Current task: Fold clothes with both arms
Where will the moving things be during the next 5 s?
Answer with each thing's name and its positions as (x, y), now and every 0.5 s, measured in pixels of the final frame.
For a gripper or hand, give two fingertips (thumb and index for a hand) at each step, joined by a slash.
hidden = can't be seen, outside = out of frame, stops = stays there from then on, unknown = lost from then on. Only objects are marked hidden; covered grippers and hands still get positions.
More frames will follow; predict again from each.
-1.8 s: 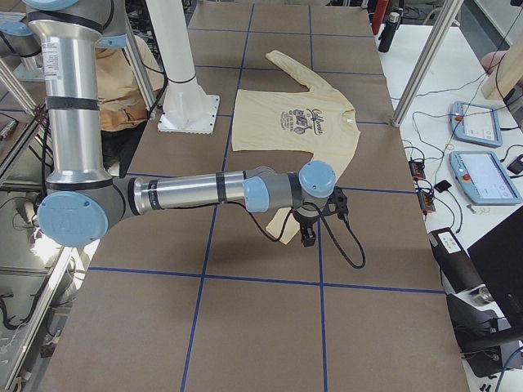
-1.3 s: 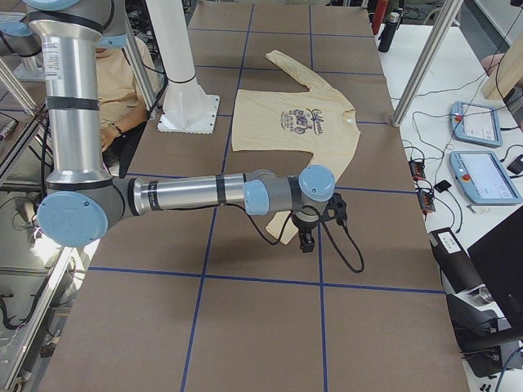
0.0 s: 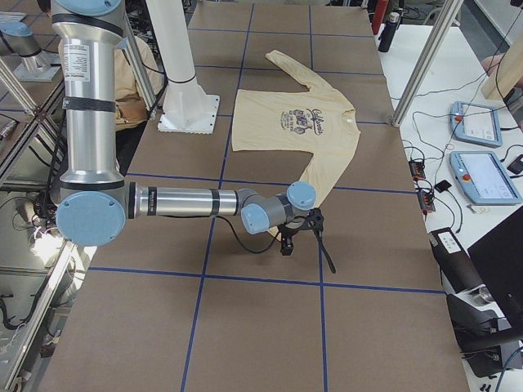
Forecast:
pale yellow long-sleeve shirt: (300, 129) (300, 129) (300, 129) (300, 129) (300, 129) (300, 129) (300, 128) (300, 125) (299, 121) (297, 118) (296, 116)
green-handled reacher stick: hidden hidden hidden hidden hidden hidden hidden (110, 156) (105, 165) stops
robot's right gripper: (281, 228)/(283, 251) (284, 228)/(283, 248) (285, 229)/(285, 248) (286, 231)/(285, 249) (286, 234)/(285, 247) (288, 235)/(288, 236) (303, 201)/(303, 201) (316, 141)/(316, 142) (324, 101)/(324, 101) (321, 73)/(321, 74) (311, 67)/(311, 67)

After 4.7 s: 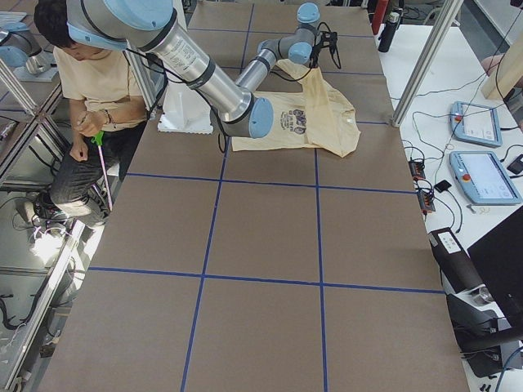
robot's left gripper: outside/(283, 2) outside/(283, 2) outside/(283, 3) (287, 9)/(283, 13) (285, 29)/(282, 34) (282, 41)/(278, 46) (277, 46)/(274, 49) stops
robot's right gripper: (316, 67)/(316, 68) (310, 69)/(310, 69) (312, 65)/(312, 72) (314, 55)/(312, 72) (317, 87)/(315, 103) (320, 108)/(318, 125) (318, 114)/(315, 131) stops

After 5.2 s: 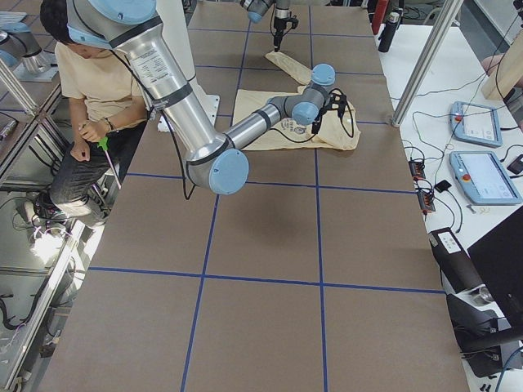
green-handled reacher stick: (110, 161) (109, 162) (109, 163) (111, 165) (114, 165) (115, 164) (114, 166) (112, 170) (110, 174) stops
hand on the right: (80, 127)/(81, 136) (80, 127)/(80, 136) (80, 127)/(80, 136) (87, 129)/(88, 138) (92, 130)/(93, 139) stops
robot's left gripper: (278, 50)/(276, 52) (277, 50)/(276, 53) (276, 51)/(276, 51) (278, 49)/(278, 49) (293, 55)/(293, 55) (306, 63)/(306, 63) (312, 82)/(312, 82) (309, 99)/(309, 99) (302, 110)/(302, 110) (299, 117)/(299, 118) (299, 115)/(299, 117)
robot's right gripper: (317, 115)/(315, 133) (317, 115)/(314, 133) (317, 115)/(314, 132) (317, 115)/(315, 132) (320, 126)/(317, 144) (323, 143)/(320, 163) (324, 149)/(321, 169) stops

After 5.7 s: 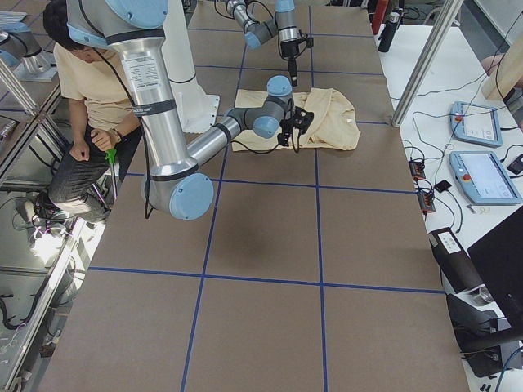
robot's left gripper: (295, 87)/(295, 87) (295, 81)/(295, 81) (295, 81)/(295, 81) (295, 80)/(295, 81) (295, 80)/(295, 81) (295, 80)/(296, 81) (295, 80)/(296, 81) (295, 81)/(296, 81) (294, 81)/(295, 82) (282, 76)/(284, 77) (253, 78)/(255, 81)
robot's right gripper: (297, 130)/(287, 146) (267, 134)/(256, 148) (253, 140)/(241, 153) (243, 142)/(232, 154) (241, 144)/(230, 155) (240, 145)/(231, 154) (239, 145)/(231, 152) (237, 146)/(233, 151) (235, 147)/(235, 147) (230, 145)/(230, 145) (225, 144)/(225, 144)

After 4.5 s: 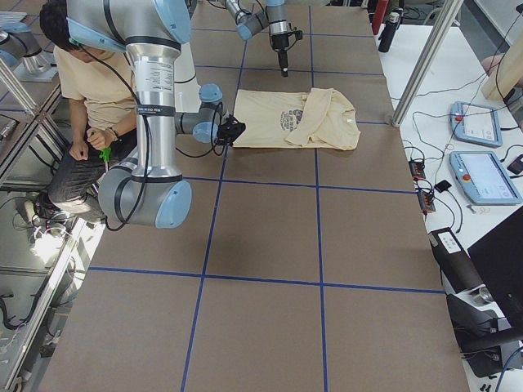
pale yellow long-sleeve shirt: (294, 119) (293, 120) (292, 120) (291, 121) (291, 121) (291, 121) (294, 120) (298, 119) (302, 118) (309, 118) (312, 118)
green-handled reacher stick: (107, 165) (107, 165) (107, 165) (107, 165) hidden hidden hidden hidden (117, 174) (114, 167) (113, 163)
hand on the right: (88, 132)/(88, 141) (90, 133)/(89, 142) (91, 134)/(91, 142) (95, 136)/(94, 144) (106, 141)/(105, 149) (118, 145)/(117, 154) (116, 146)/(115, 155) (114, 147)/(114, 155) (110, 144)/(111, 152) (100, 130)/(101, 138) (91, 126)/(91, 134)
robot's left gripper: (284, 77)/(286, 78) (255, 78)/(258, 80) (240, 85)/(242, 89) (239, 88)/(241, 92) (239, 89)/(241, 92) (240, 91)/(240, 91) (231, 81)/(231, 81) (247, 70)/(247, 70) (285, 65)/(285, 65) (305, 68)/(305, 68) (319, 75)/(319, 75)
robot's right gripper: (231, 145)/(231, 145) (225, 144)/(225, 144) (224, 144)/(224, 144) (224, 144)/(224, 144) (224, 144)/(224, 144) (224, 144)/(224, 144) (221, 139)/(221, 139) (231, 131)/(231, 131) (284, 123)/(284, 123) (320, 130)/(320, 130) (338, 139)/(338, 139)

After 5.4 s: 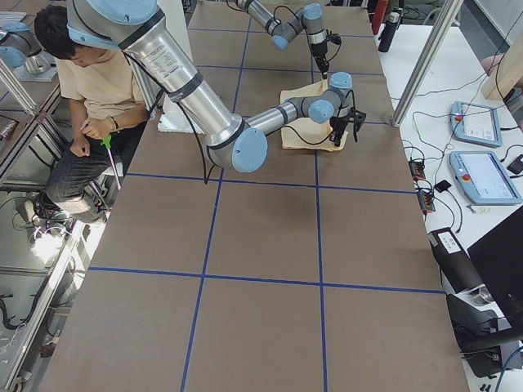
pale yellow long-sleeve shirt: (314, 118) (314, 119) (313, 120) (313, 120) (313, 120) (313, 120) (313, 120) (313, 120) (302, 124) (287, 129) (275, 133)
hand on the left: (88, 154)/(83, 156) (88, 154)/(84, 156) (89, 154)/(84, 156) (89, 154)/(84, 157) (89, 154)/(84, 157) (89, 154)/(84, 157) (89, 154)/(84, 157) (89, 154)/(84, 157) (89, 149)/(84, 152) (89, 143)/(84, 147) (89, 138)/(84, 142)
hand on the right: (84, 123)/(83, 131) (84, 122)/(83, 130) (83, 122)/(83, 131) (83, 122)/(83, 131) (83, 124)/(83, 133) (84, 125)/(83, 134) (84, 125)/(84, 134) (84, 126)/(84, 135) (84, 126)/(83, 138) (83, 127)/(81, 143) (83, 128)/(80, 146)
robot's left gripper: (325, 79)/(325, 79) (327, 81)/(327, 81) (326, 80)/(328, 82) (325, 76)/(327, 77) (322, 71)/(324, 72) (322, 70)/(324, 71) (322, 70)/(324, 71) (322, 70)/(324, 71) (322, 70)/(324, 71) (319, 67)/(320, 68) (308, 63)/(310, 63)
robot's right gripper: (337, 146)/(337, 146) (337, 149)/(337, 149) (341, 139)/(338, 144) (341, 128)/(333, 140) (309, 131)/(298, 143) (294, 134)/(282, 144) (292, 139)/(280, 147) (290, 142)/(281, 148) (286, 144)/(286, 144) (269, 138)/(268, 138) (218, 132)/(217, 133)

